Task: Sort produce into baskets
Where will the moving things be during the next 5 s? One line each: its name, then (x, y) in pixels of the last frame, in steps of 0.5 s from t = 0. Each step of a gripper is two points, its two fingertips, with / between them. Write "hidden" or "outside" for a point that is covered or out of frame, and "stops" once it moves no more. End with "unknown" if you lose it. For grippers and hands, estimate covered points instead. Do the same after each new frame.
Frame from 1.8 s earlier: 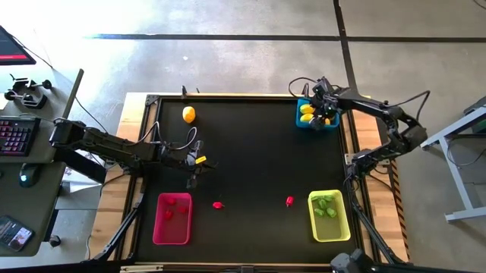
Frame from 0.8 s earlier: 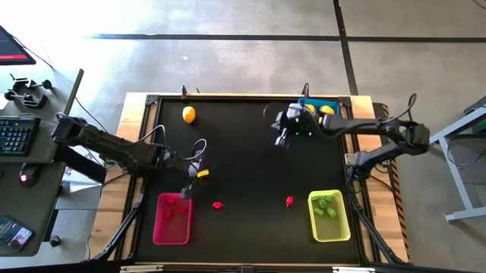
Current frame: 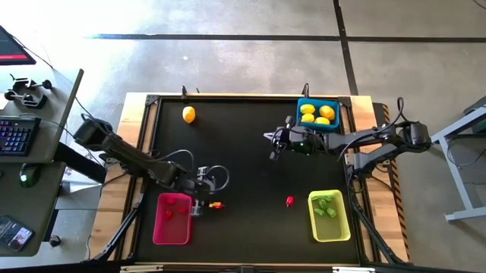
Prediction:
small red pepper: (218, 205) (218, 205) (218, 205) hidden (194, 210) hidden hidden hidden hidden hidden (165, 224)
left gripper: (213, 195)/(210, 204) (217, 198)/(216, 211) (218, 202)/(216, 209) (214, 200)/(212, 206) (199, 205)/(196, 211) (178, 219)/(173, 224) (170, 223)/(164, 227) (170, 222)/(161, 227) (171, 220)/(160, 228) (181, 193)/(175, 204) (192, 160)/(190, 174)

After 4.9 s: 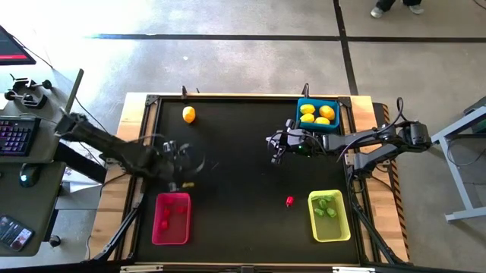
left gripper: (192, 165)/(190, 180) (190, 137)/(192, 151) (188, 115)/(193, 130) (186, 108)/(192, 123) (185, 106)/(191, 120) (185, 103)/(191, 117) (185, 101)/(191, 114) (191, 102)/(197, 115) (199, 104)/(205, 117) (204, 105)/(210, 118) (204, 104)/(210, 118)

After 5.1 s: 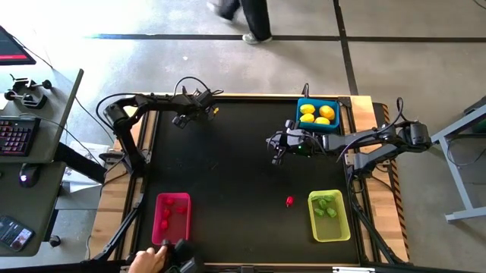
orange oval fruit: hidden hidden hidden (248, 141) (253, 142) (257, 146) (257, 146) (281, 128) (304, 113) (311, 113) (315, 117)
left gripper: (204, 104)/(210, 118) (209, 110)/(210, 122) (225, 120)/(223, 131) (248, 134)/(244, 143) (253, 136)/(251, 146) (257, 140)/(254, 150) (256, 137)/(254, 150) (248, 134)/(245, 148) (243, 135)/(241, 149) stops
right gripper: (267, 139)/(267, 141) (268, 140)/(268, 143) (267, 141)/(267, 146) (264, 141)/(265, 149) (261, 139)/(266, 158) (257, 139)/(258, 157) (256, 138)/(257, 154) (281, 121)/(276, 135) (306, 107)/(302, 120) (314, 107)/(309, 120) (317, 110)/(312, 124)

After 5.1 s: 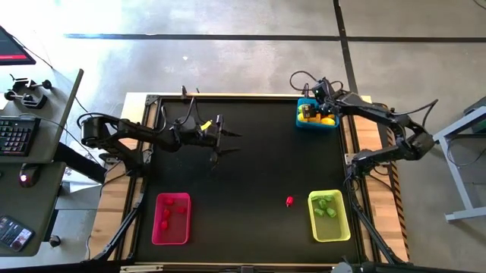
left gripper: (242, 136)/(241, 149) (242, 140)/(239, 153) (240, 146)/(238, 156) (237, 152)/(236, 158) (235, 157)/(234, 160) (235, 156)/(234, 158) (235, 154)/(234, 156) (234, 155)/(234, 157) (234, 156)/(233, 159) (234, 156)/(233, 159) (229, 156)/(227, 159)
right gripper: (318, 111)/(313, 124) (314, 111)/(309, 124) (307, 126)/(303, 139) (294, 163)/(295, 177) (284, 193)/(289, 207) (286, 194)/(290, 208) (286, 195)/(291, 207) (287, 196)/(291, 206) (287, 197)/(291, 205) (281, 196)/(284, 203) (267, 191)/(270, 199)

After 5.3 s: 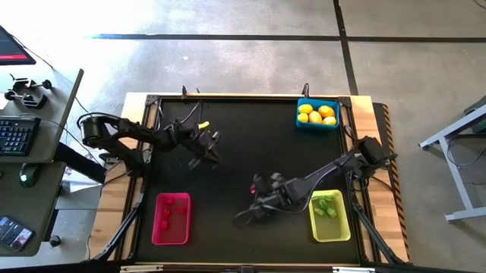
small red pepper: (254, 189) (234, 183) (232, 185) (232, 186) (232, 186) (233, 184) (233, 183) (231, 183) (229, 182) (224, 180) (222, 180)
left gripper: (222, 160)/(218, 163) (227, 175)/(222, 181) (229, 180)/(225, 185) (230, 182)/(227, 186) (227, 182)/(224, 185) (222, 179)/(219, 183) (219, 177)/(215, 182) (218, 174)/(214, 181) (219, 172)/(214, 180) (224, 174)/(219, 183) (225, 175)/(221, 183)
right gripper: (253, 185)/(255, 193) (234, 179)/(235, 187) (233, 181)/(234, 189) (232, 182)/(234, 190) (233, 182)/(234, 190) (233, 181)/(234, 188) (233, 179)/(234, 187) (232, 179)/(232, 186) (230, 178)/(229, 185) (226, 176)/(225, 183) (224, 176)/(224, 183)

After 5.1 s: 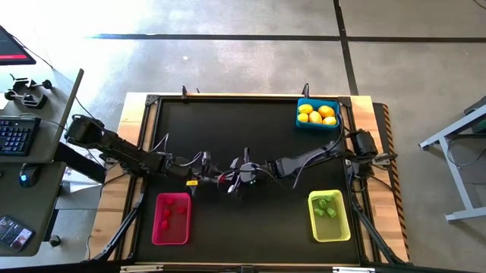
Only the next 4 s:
small red pepper: (222, 180) (222, 181) (217, 183) (205, 187) (190, 198) (175, 211) (173, 217) (174, 220) (174, 221)
left gripper: (225, 175)/(221, 184) (224, 178)/(222, 184) (219, 180)/(216, 184) (206, 184)/(202, 188) (192, 195)/(187, 199) (178, 209)/(172, 213) (177, 212)/(168, 218) (181, 205)/(171, 212) (189, 186)/(180, 194)
right gripper: (224, 176)/(223, 183) (226, 174)/(224, 186) (232, 168)/(232, 181) (246, 161)/(246, 166) (257, 154)/(257, 158) (268, 148)/(268, 151) (270, 147)/(270, 149) (271, 147)/(271, 149) (274, 145)/(274, 147)

